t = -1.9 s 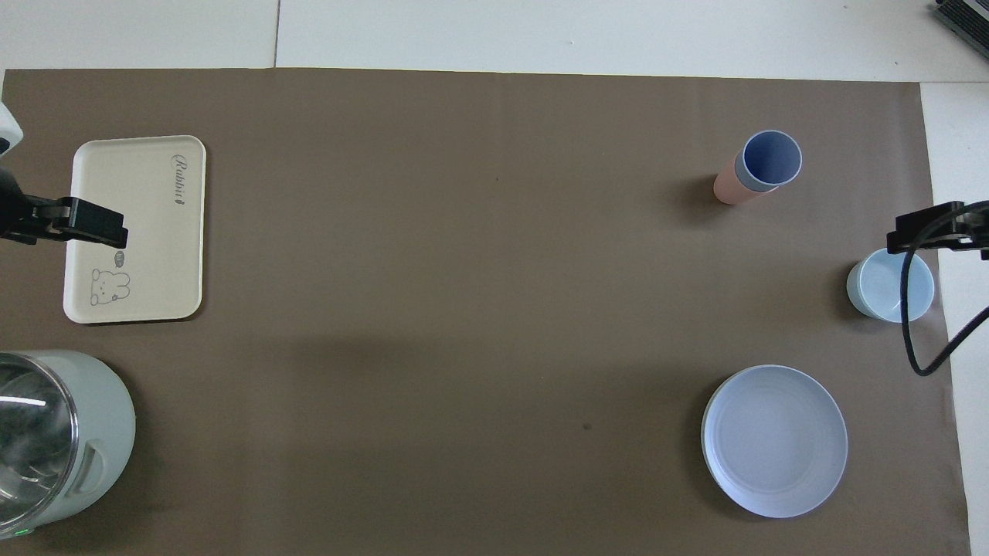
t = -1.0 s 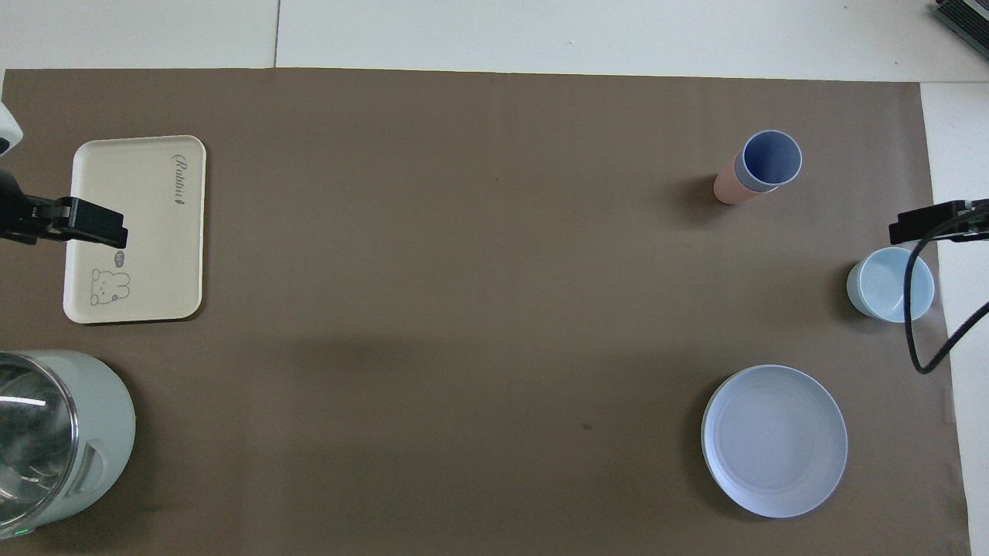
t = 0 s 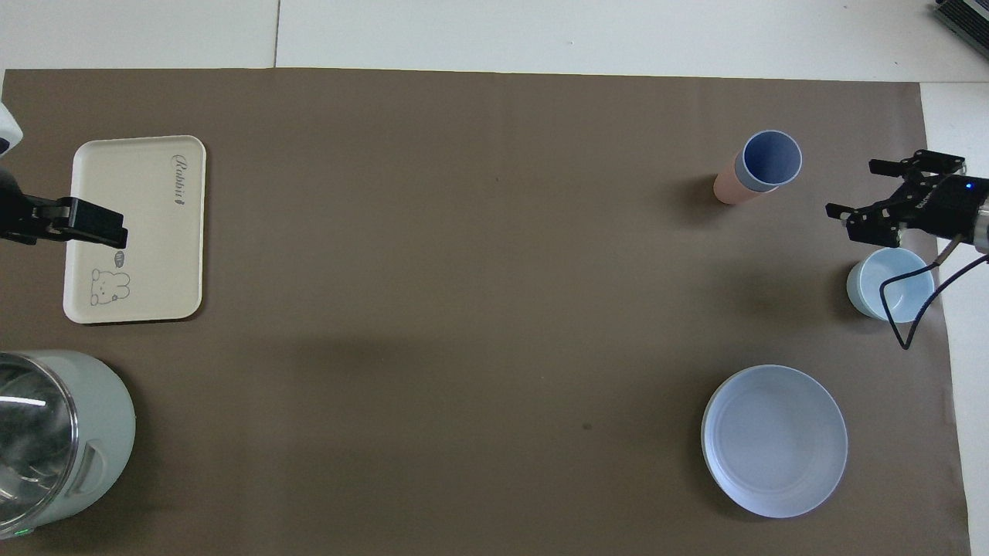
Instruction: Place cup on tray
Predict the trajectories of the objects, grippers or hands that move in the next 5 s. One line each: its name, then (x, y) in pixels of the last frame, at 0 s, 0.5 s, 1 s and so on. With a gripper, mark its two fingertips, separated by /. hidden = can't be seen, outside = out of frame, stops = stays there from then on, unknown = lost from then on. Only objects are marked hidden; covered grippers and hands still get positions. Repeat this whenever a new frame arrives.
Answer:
blue cup: (762, 165) (762, 165) (762, 165) (756, 161) (754, 161) (754, 140) (773, 127) (726, 140) (663, 159) (611, 202) (600, 208)
pink cup: (749, 173) (749, 173) (749, 173) (743, 170) (742, 170) (745, 153) (766, 151) (733, 170) (684, 192) hidden hidden
robot's left gripper: (118, 238)/(33, 235) (118, 238)/(33, 235) (118, 238)/(33, 235) (118, 238)/(33, 235) (119, 238)/(34, 235) (120, 238)/(35, 235) (146, 252)/(64, 247) (234, 222)/(174, 244) (423, 173)/(377, 211) (534, 173)/(496, 202) (581, 206)/(546, 228)
robot's right gripper: (869, 166)/(828, 206) (824, 165)/(788, 205) (790, 158)/(756, 195) (764, 151)/(731, 189) (753, 152)/(724, 186) (753, 135)/(721, 168) (783, 121)/(747, 159) (767, 143)/(724, 180) (697, 162)/(653, 208) (659, 189)/(623, 245) (644, 192)/(609, 247)

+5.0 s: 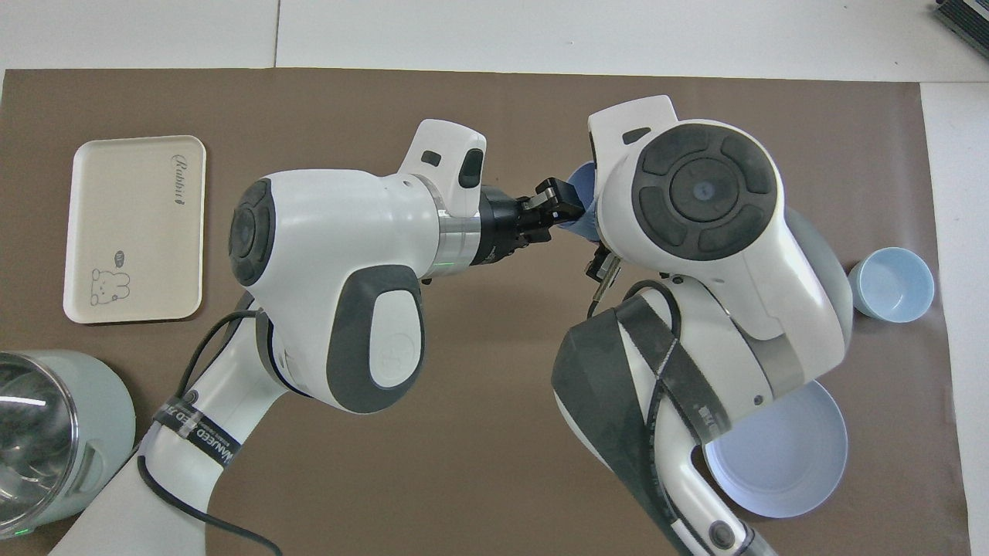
blue cup: (600, 208) (598, 208) (591, 196) (527, 156) (362, 122) (187, 129) (97, 161) (101, 177) (110, 179) stops
pink cup: hidden hidden hidden (622, 222) (664, 172) (741, 106) (771, 116) (769, 146) (764, 161) (759, 171) (754, 171)
robot's left gripper: (581, 206)/(546, 228) (579, 217)/(571, 222) (573, 207)/(567, 210) (505, 158)/(501, 162) (322, 121)/(318, 125) (129, 119)/(125, 120) (58, 161)/(54, 162) (75, 179)/(70, 180) (89, 175)/(55, 180) (66, 176)/(16, 178) (90, 204)/(29, 192)
robot's right gripper: (644, 192)/(609, 247) (644, 193)/(609, 248) (642, 188)/(606, 243) (642, 186)/(607, 241) (692, 146)/(648, 196) (773, 86)/(727, 124) (784, 101)/(747, 133) (780, 134)/(745, 163) (777, 153)/(744, 184) (773, 158)/(739, 187) (789, 145)/(747, 180)

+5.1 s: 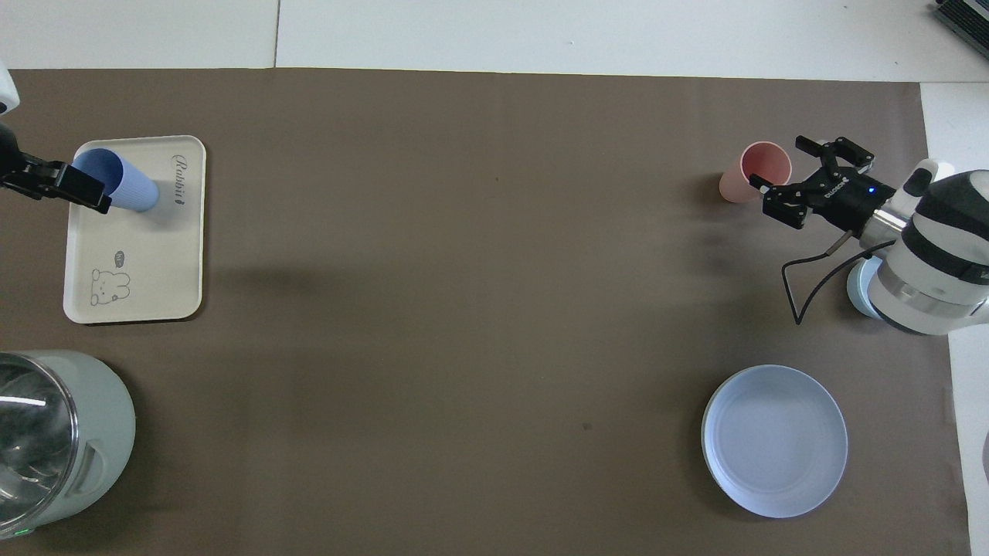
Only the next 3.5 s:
robot's left gripper: (104, 205)/(41, 192) (92, 211)/(15, 198) (78, 260)/outside (84, 298)/outside (111, 289)/(26, 278) (114, 277)/(27, 268) (123, 255)/(38, 247) (132, 251)/(49, 242)
robot's right gripper: (796, 138)/(752, 174) (822, 132)/(774, 171) (863, 142)/(809, 186) (878, 196)/(806, 224) (966, 264)/(876, 263) (960, 269)/(870, 268) (941, 270)/(853, 272) (945, 269)/(857, 273)

